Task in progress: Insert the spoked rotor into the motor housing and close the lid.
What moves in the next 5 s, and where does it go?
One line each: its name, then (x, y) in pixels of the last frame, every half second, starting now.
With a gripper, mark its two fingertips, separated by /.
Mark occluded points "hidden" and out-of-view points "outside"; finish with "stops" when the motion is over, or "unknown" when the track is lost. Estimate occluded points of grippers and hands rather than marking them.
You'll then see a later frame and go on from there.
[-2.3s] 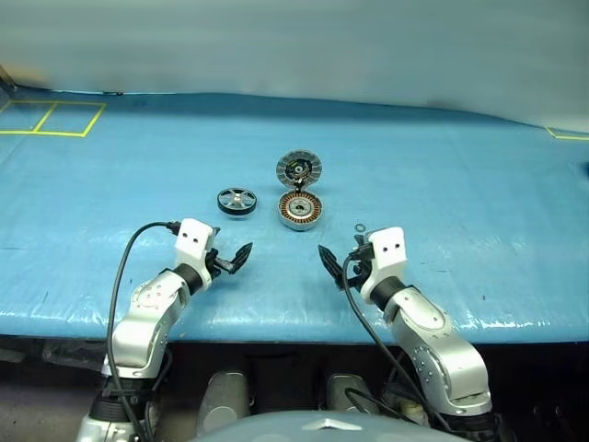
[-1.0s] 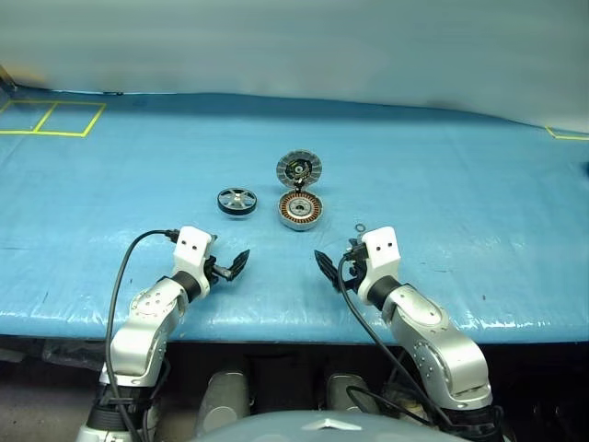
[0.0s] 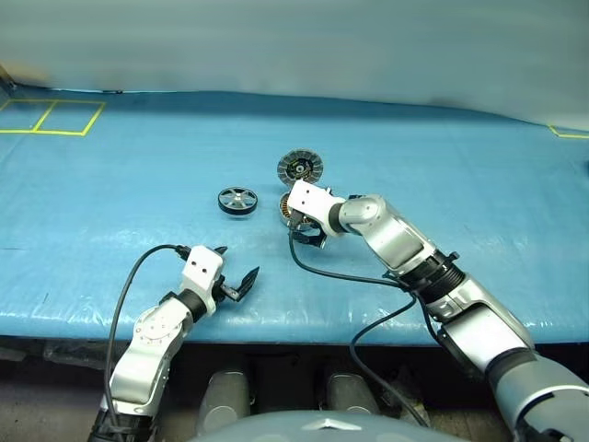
motor housing with copper coils: (300, 210) (298, 210) (295, 223) (286, 244) (282, 254) stops
round metal motor lid: (299, 168) (295, 170) (296, 186) (288, 205) stops
small dark washer: hidden hidden hidden (353, 227) (355, 227) (355, 227) (353, 227) (350, 228) (332, 230) (314, 232) hidden
right gripper: (291, 234)/(324, 191) (289, 227)/(311, 198) (287, 235)/(304, 214) (274, 259)/(295, 236) (272, 262)/(298, 237) (303, 245)/(330, 226) (337, 230)/(361, 225) (343, 226)/(354, 225) (326, 230)/(334, 227) (309, 235)/(314, 229) (292, 242)/(296, 236)

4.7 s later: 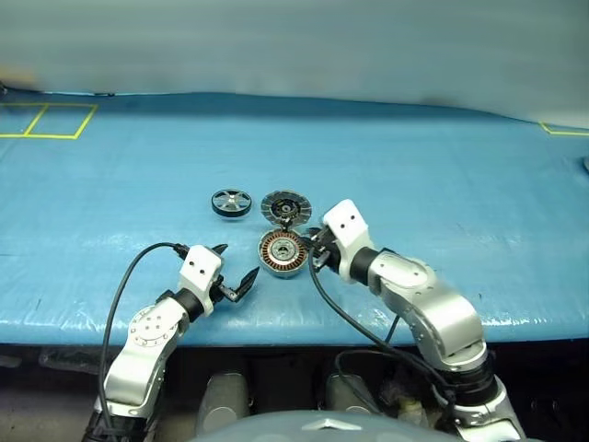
right gripper: (303, 237)/(306, 230) (284, 246)/(289, 240) (280, 248)/(285, 243) (281, 252)/(286, 247) (283, 238)/(287, 233) (279, 243)/(283, 239) (278, 247)/(283, 242) stops

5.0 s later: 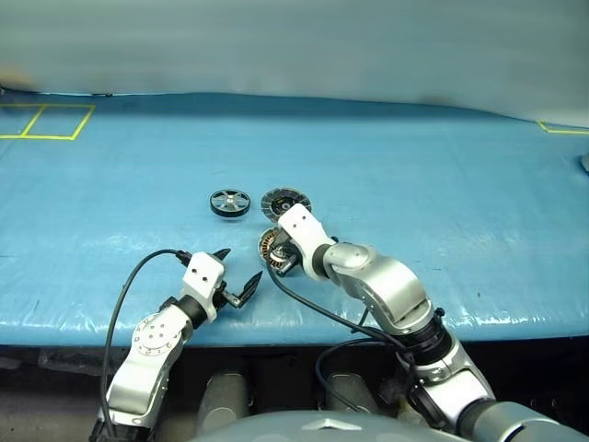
right gripper: (277, 248)/(283, 243) (278, 246)/(283, 242) (282, 239)/(286, 235) (281, 237)/(286, 232) (279, 243)/(284, 238) (278, 246)/(283, 242) (279, 247)/(284, 243) (281, 249)/(285, 244) (279, 248)/(283, 243) (279, 246)/(283, 241) (288, 242)/(293, 238)

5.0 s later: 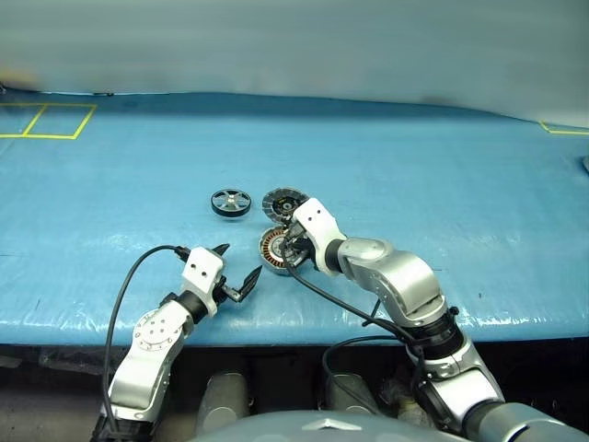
left gripper: (230, 244)/(262, 265) (231, 241)/(263, 263) (231, 241)/(263, 263) (225, 228)/(256, 249) (211, 193)/(243, 209) (216, 184)/(244, 194) (229, 187)/(247, 195) (241, 189)/(251, 195) (242, 187)/(248, 192) (232, 196)/(237, 202) (233, 196)/(239, 201)
right gripper: (288, 242)/(293, 238) (289, 238)/(294, 233) (280, 247)/(285, 242) (283, 250)/(287, 246) (291, 256)/(295, 252) stops

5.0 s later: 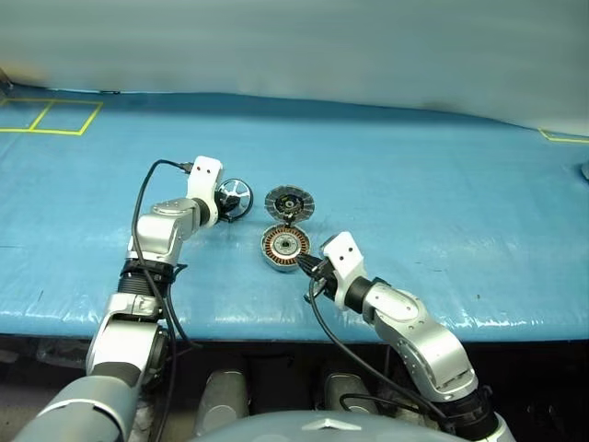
round metal motor lid: (289, 203) (284, 203) (287, 203) (287, 203) (286, 203) (287, 203) (288, 204) (288, 204) (287, 211) (283, 231) (281, 243)
spoked rotor: (234, 200) (222, 204) (233, 227) (279, 232) (282, 239) (281, 241) (282, 245) (282, 246) (282, 246) (281, 247) hidden
left gripper: (233, 196)/(239, 201) (221, 202)/(227, 206) (227, 220)/(237, 232) (273, 222)/(281, 238) (278, 229)/(285, 245) (275, 228)/(282, 246) (279, 227)/(286, 248) (280, 242)/(285, 254) (269, 265)/(271, 268) (263, 275)/(266, 277) (260, 273)/(263, 275)
right gripper: (295, 258)/(299, 254) (295, 258)/(299, 254) (314, 263)/(317, 261) (313, 267)/(316, 264) (312, 267)/(316, 264) (313, 266)/(317, 264) (317, 264)/(320, 261) (323, 232)/(326, 228) (313, 199)/(318, 193) (284, 220)/(289, 214) (272, 236)/(281, 227)

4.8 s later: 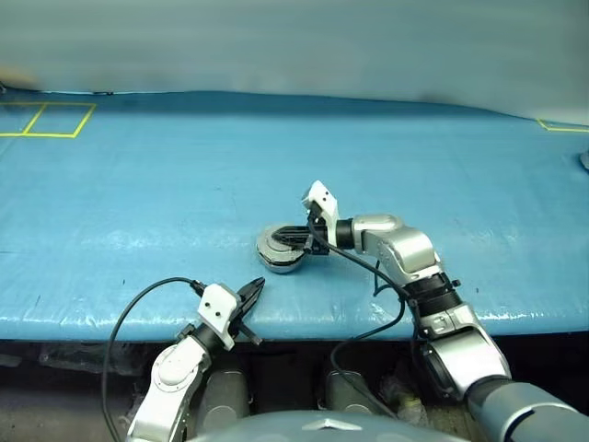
left gripper: (262, 277)/(265, 279) (255, 266)/(259, 269) (250, 260)/(253, 262) (248, 260)/(251, 262) (248, 260)/(252, 263) (248, 261)/(252, 263) (235, 234)/(239, 236) (246, 225)/(249, 228) (262, 231)/(265, 235) (265, 232)/(268, 236) (267, 231)/(270, 235)
right gripper: (271, 236)/(277, 229) (273, 237)/(287, 225) (270, 247)/(291, 223) (263, 254)/(286, 224) (264, 252)/(284, 226) (264, 251)/(283, 227) (264, 251)/(283, 227) (264, 251)/(283, 227) (263, 254)/(284, 226) (268, 253)/(295, 227) (294, 245)/(322, 242)

